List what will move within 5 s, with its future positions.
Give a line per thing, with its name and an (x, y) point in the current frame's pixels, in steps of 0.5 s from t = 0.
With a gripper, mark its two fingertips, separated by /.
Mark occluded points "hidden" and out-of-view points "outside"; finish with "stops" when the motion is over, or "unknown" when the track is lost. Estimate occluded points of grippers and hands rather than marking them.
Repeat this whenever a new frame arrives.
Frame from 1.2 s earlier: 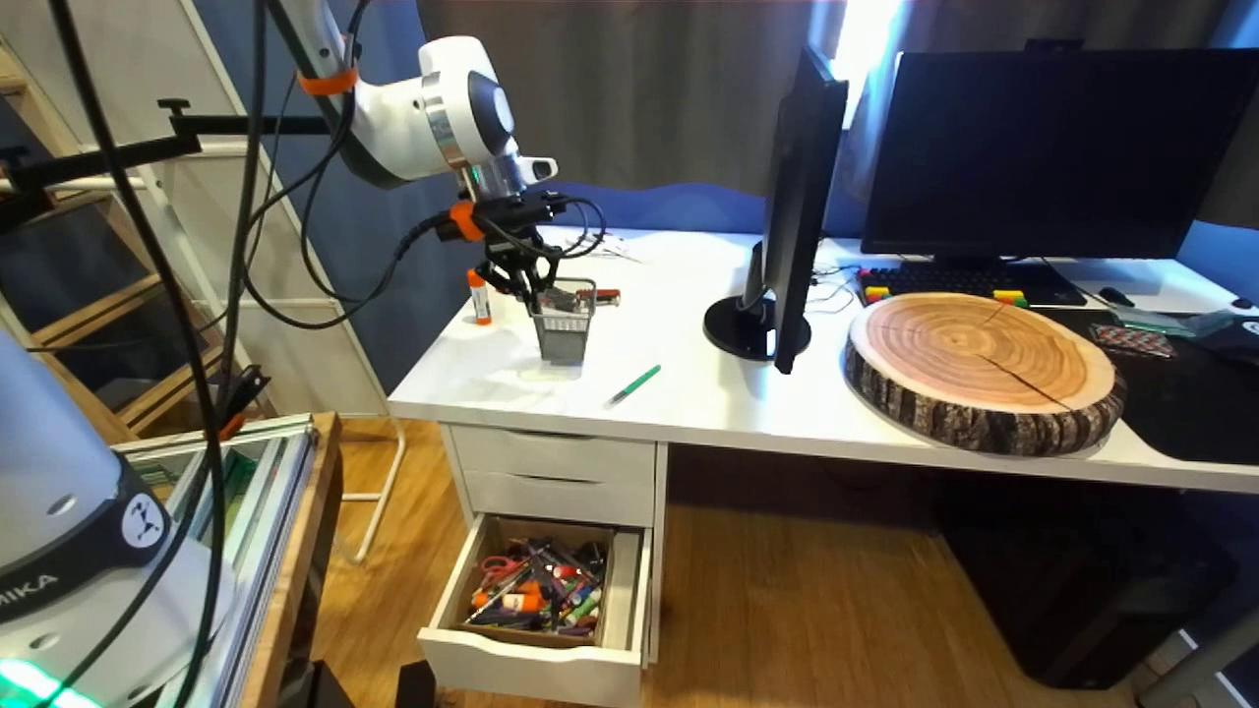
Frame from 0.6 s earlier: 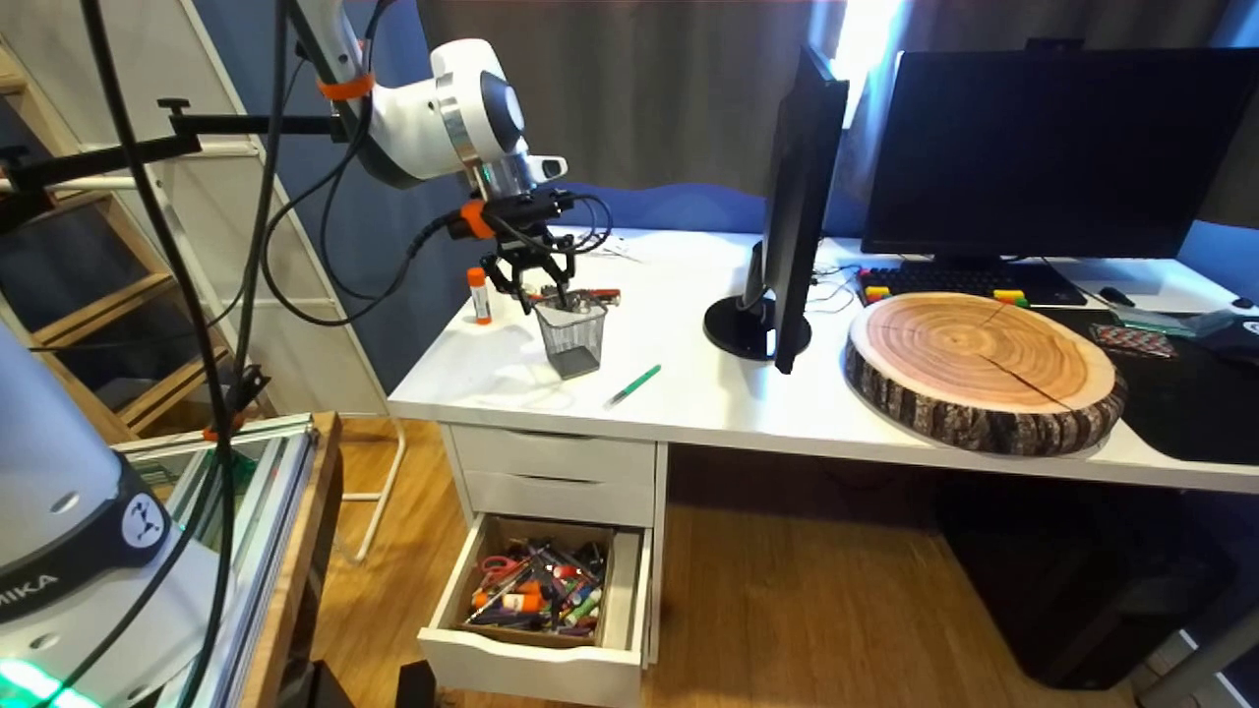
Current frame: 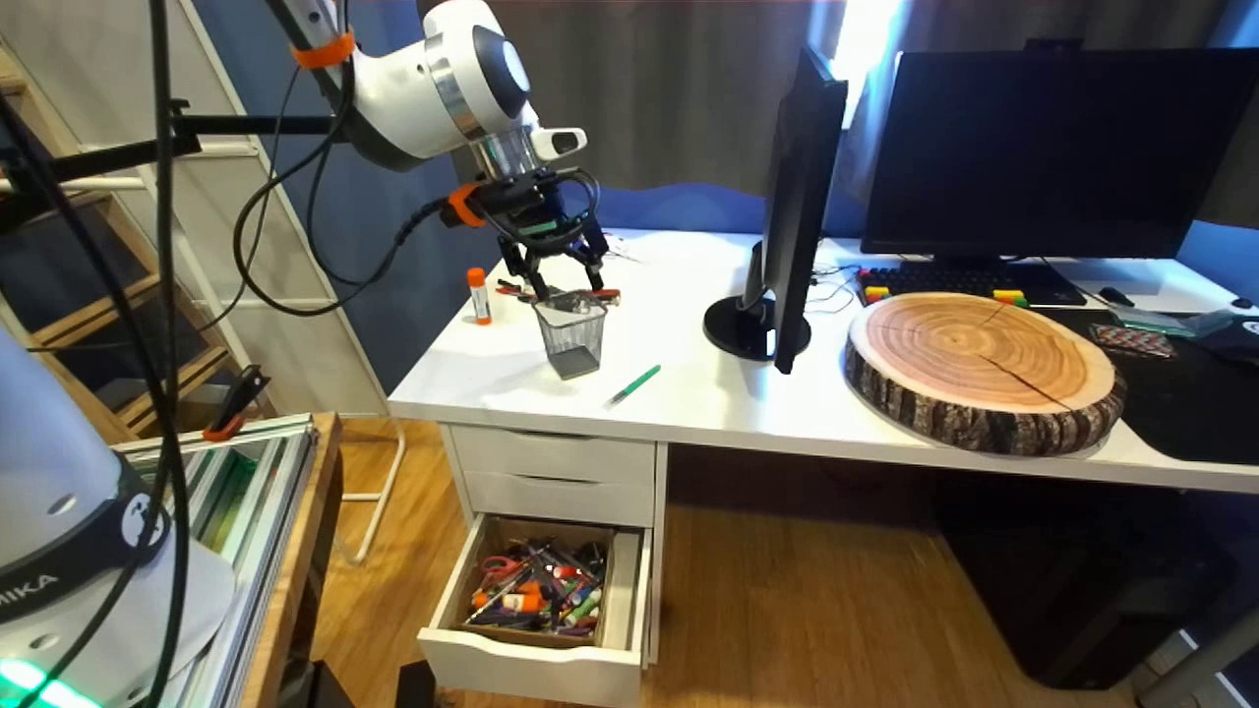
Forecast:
green pen: (633, 385) (633, 385) (633, 385) (633, 385) (633, 385) (633, 385) (633, 385) (637, 381) (646, 358) (632, 319) (601, 274)
gripper: (599, 288)/(549, 297) (618, 308)/(569, 313) (636, 302)/(586, 305) (654, 335)/(602, 329) (646, 372)/(596, 361) (649, 388)/(600, 375) (633, 409)/(599, 398) (620, 402)/(611, 399) (646, 374)/(637, 372) (625, 344)/(615, 343) (600, 277)/(590, 278)

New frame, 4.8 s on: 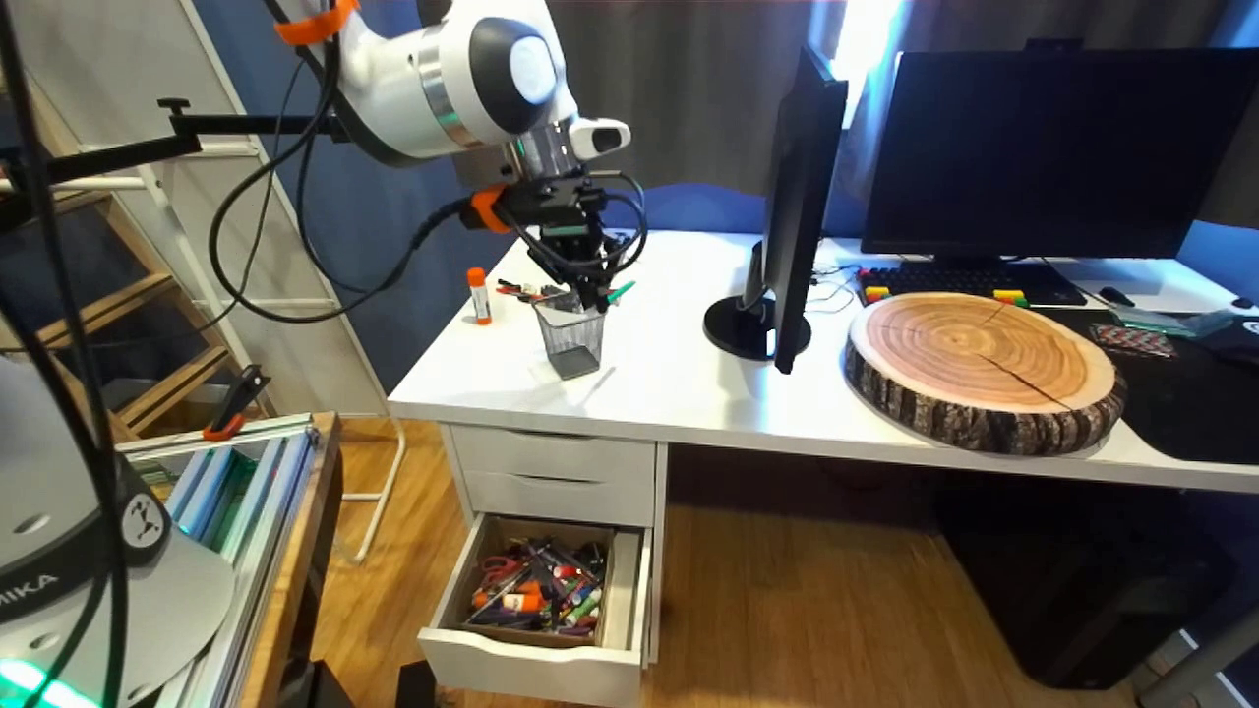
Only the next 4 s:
green pen: (608, 299) (587, 247) (559, 245) (548, 272) (554, 294) (560, 316) (567, 337) stops
gripper: (604, 308)/(594, 308) (589, 243)/(577, 246) (567, 240)/(554, 242) (559, 269)/(547, 270) (571, 273)/(559, 275) (572, 270)/(560, 271) (579, 264)/(544, 268) (592, 248)/(530, 253) (601, 236)/(545, 232)

